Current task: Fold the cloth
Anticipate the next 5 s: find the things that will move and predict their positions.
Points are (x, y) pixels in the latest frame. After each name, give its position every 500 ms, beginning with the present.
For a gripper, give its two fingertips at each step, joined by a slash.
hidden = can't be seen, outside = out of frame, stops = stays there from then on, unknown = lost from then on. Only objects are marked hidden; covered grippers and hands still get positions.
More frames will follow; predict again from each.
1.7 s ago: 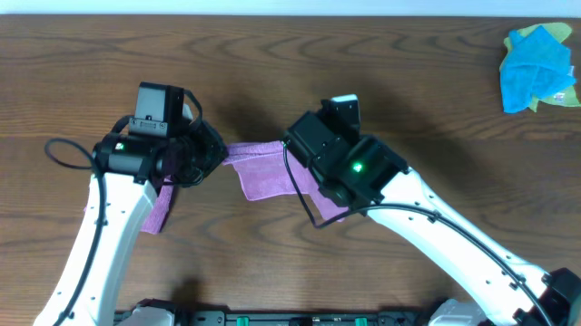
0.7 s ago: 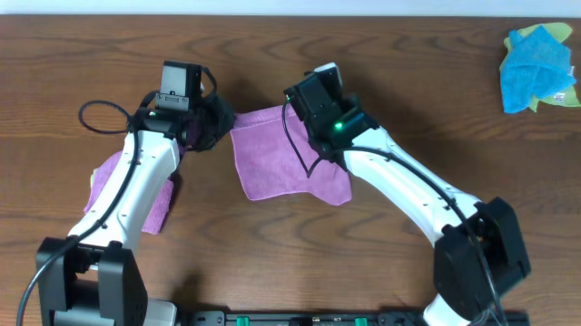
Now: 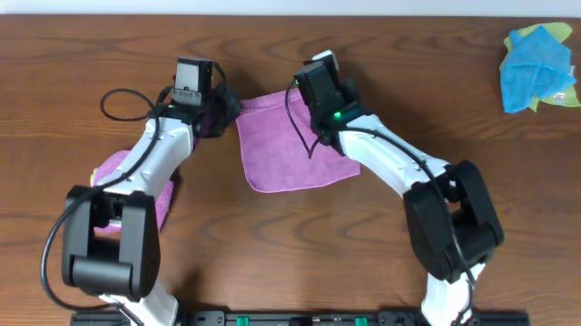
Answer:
purple cloth: (293, 140) (295, 136) (295, 130) (294, 123) stops
robot's left gripper: (236, 106)/(236, 106) (235, 103)/(235, 103) (231, 101)/(232, 100) (213, 99)/(242, 79) (211, 91)/(241, 72) (208, 90)/(239, 71) (197, 105)/(231, 83) (218, 143)/(246, 113) (227, 176)/(244, 144) (247, 182)/(263, 152) (256, 184)/(272, 154)
robot's right gripper: (339, 88)/(339, 88) (333, 82)/(333, 82) (323, 68)/(332, 64) (317, 52)/(356, 42) (322, 63)/(359, 53) (331, 64)/(367, 56) (335, 95)/(377, 84) (364, 121)/(410, 132) (362, 128)/(400, 144) (349, 135)/(383, 150) (346, 137)/(379, 152)

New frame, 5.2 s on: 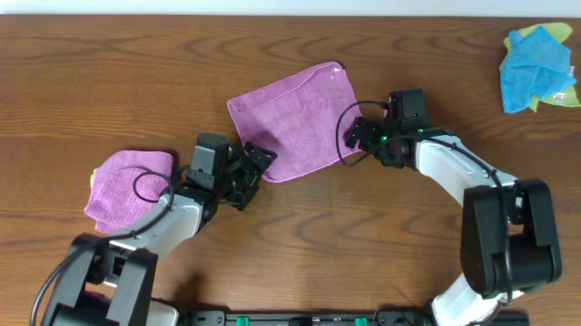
purple cloth: (297, 121) (297, 121) (297, 121) (298, 122) (300, 129) (303, 147) (307, 150) (306, 156) (305, 161) (304, 164) (304, 166)
robot's left gripper: (257, 186)/(275, 155) (263, 179)/(277, 153) (266, 172)/(271, 162) (268, 168)/(268, 167) (259, 166)/(260, 166) (253, 180)/(253, 179) (253, 182)/(253, 182) (247, 186)/(247, 185) (243, 194)/(243, 193) (233, 182)/(233, 182) (228, 184)/(229, 183)
robot's right gripper: (346, 134)/(378, 150) (345, 130)/(376, 146) (346, 129)/(370, 141) (351, 141)/(356, 144) (349, 159)/(349, 159) (346, 183)/(346, 183) (355, 186)/(355, 186) (354, 195)/(354, 195) (358, 191)/(358, 191) (357, 184)/(357, 184) (359, 177)/(359, 177)

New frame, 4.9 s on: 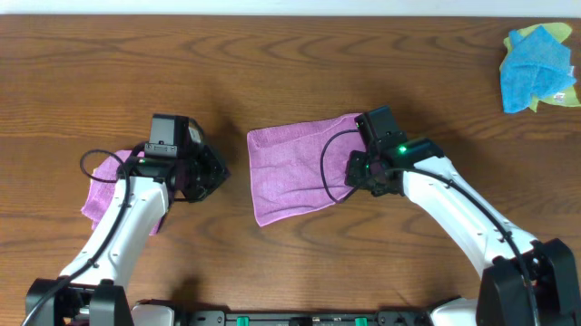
purple cloth: (304, 166) (304, 166) (304, 166) (304, 166) (305, 165) (305, 165) (306, 165) (307, 164) (309, 155) (311, 146) (313, 143)
robot's left gripper: (228, 175)/(229, 175) (236, 207)/(239, 202) (246, 220)/(254, 203) (250, 231)/(262, 208) (258, 225)/(270, 203) (269, 213)/(271, 210) (274, 205)/(274, 204) (277, 205)/(277, 205) (270, 173)/(271, 172) (260, 160)/(261, 159) (264, 136)/(265, 135)
robot's right gripper: (359, 177)/(359, 177) (359, 177)/(359, 177) (359, 177)/(359, 177) (359, 176)/(359, 176) (359, 175)/(359, 175) (359, 175)/(359, 175) (359, 176)/(359, 176) (362, 179)/(362, 179) (359, 161)/(359, 161) (363, 143)/(363, 143) (361, 130)/(361, 130)

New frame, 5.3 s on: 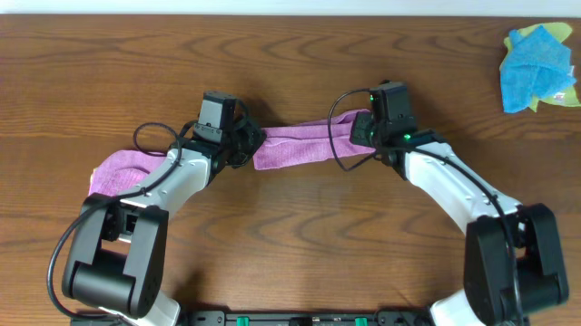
robot's left gripper: (263, 135)/(263, 135) (260, 140)/(261, 139) (259, 142)/(259, 142) (253, 143)/(262, 134) (245, 140)/(268, 122) (259, 140)/(260, 140) (262, 135)/(263, 135) (261, 143)/(262, 142) (257, 149)/(258, 149) stops
robot's right gripper: (365, 123)/(365, 123) (356, 114)/(356, 114) (353, 116)/(353, 116) (347, 111)/(372, 114) (356, 110)/(389, 115) (355, 136)/(389, 150) (358, 129)/(390, 150) (356, 127)/(387, 149) (354, 130)/(384, 152) (364, 137)/(391, 158) (364, 129)/(387, 150)

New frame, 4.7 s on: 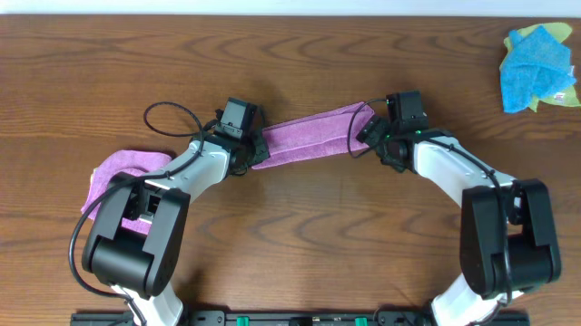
purple cloth: (312, 137) (312, 137) (312, 137) (312, 138) (311, 139) (305, 139) (296, 139) (288, 142) (281, 143) (275, 142) (273, 143)
robot's left gripper: (257, 152)/(257, 152) (257, 152)/(257, 152) (257, 152)/(257, 152) (256, 153)/(257, 153) (256, 153)/(257, 153) (256, 153)/(257, 153) (256, 153)/(257, 153) (255, 151)/(256, 151) (230, 140)/(230, 140) (201, 143)/(202, 143) (198, 141)/(199, 141)
robot's right gripper: (364, 132)/(388, 153) (364, 127)/(385, 147) (366, 132)/(372, 139) (364, 139)/(364, 139) (360, 133)/(360, 133) (334, 132)/(334, 132) (315, 126)/(315, 126) (300, 134)/(300, 134) (284, 136)/(284, 136) (259, 137)/(259, 137) (253, 153)/(253, 153)

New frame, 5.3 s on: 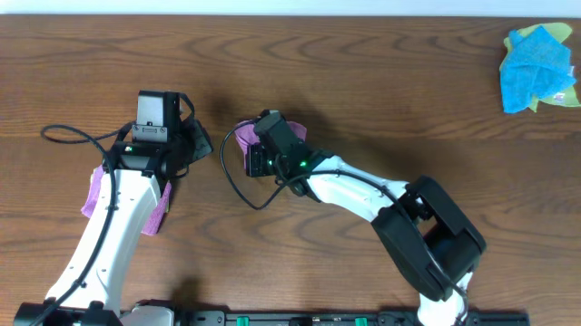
robot's left gripper: (198, 141)/(199, 140) (198, 141)/(199, 140) (198, 140)/(199, 140) (194, 142)/(206, 136) (203, 145)/(218, 138) (210, 152)/(227, 143) (186, 172)/(201, 157) (205, 199)/(220, 178) (217, 188)/(238, 170) (226, 179)/(244, 159) (235, 176)/(254, 154)
robot's right gripper: (249, 155)/(249, 155) (221, 152)/(257, 148) (227, 135)/(267, 129) (304, 152)/(352, 136) (369, 214)/(416, 204) (418, 205)/(468, 215) (428, 203)/(479, 217) stops

